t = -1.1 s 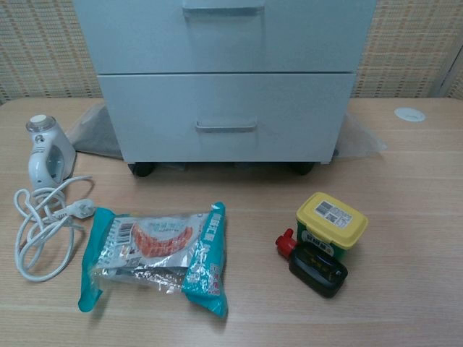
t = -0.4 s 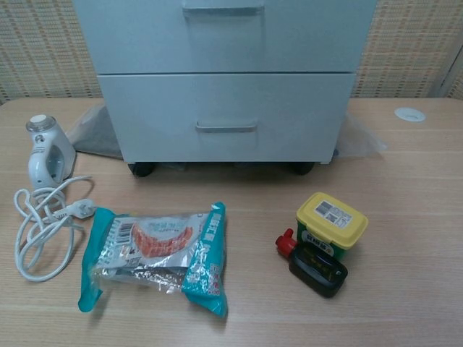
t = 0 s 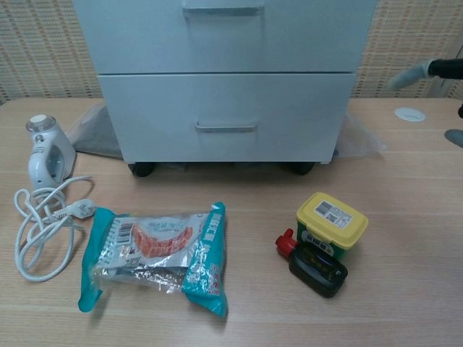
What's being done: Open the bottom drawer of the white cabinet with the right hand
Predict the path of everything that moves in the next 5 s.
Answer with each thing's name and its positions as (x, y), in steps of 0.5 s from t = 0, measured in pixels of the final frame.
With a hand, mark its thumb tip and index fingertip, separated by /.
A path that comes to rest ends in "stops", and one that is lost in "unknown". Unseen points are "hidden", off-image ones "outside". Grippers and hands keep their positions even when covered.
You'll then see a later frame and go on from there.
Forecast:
white drawer with handle: (227, 116) (227, 116) (227, 116) (227, 117) (226, 118) (226, 126) (226, 135) (225, 142) (225, 147) stops
green tub with yellow lid: (330, 227) (330, 227) (330, 227) (330, 227) (330, 227) (330, 227) (331, 229) (335, 237) (340, 247) (342, 250) (342, 250)
dark bottle with red cap: (313, 265) (313, 265) (313, 265) (313, 265) (313, 265) (313, 265) (313, 266) (310, 271) (308, 278) (307, 281) (307, 281)
right robot hand: (446, 134)/(389, 87) (343, 137)/(294, 109) (292, 149)/(247, 121) (279, 146)/(240, 121) (271, 153)/(234, 127) (271, 168)/(231, 142) (279, 183)/(233, 155) (283, 194)/(233, 165) (288, 191)/(231, 159) (294, 166)/(226, 128) outside

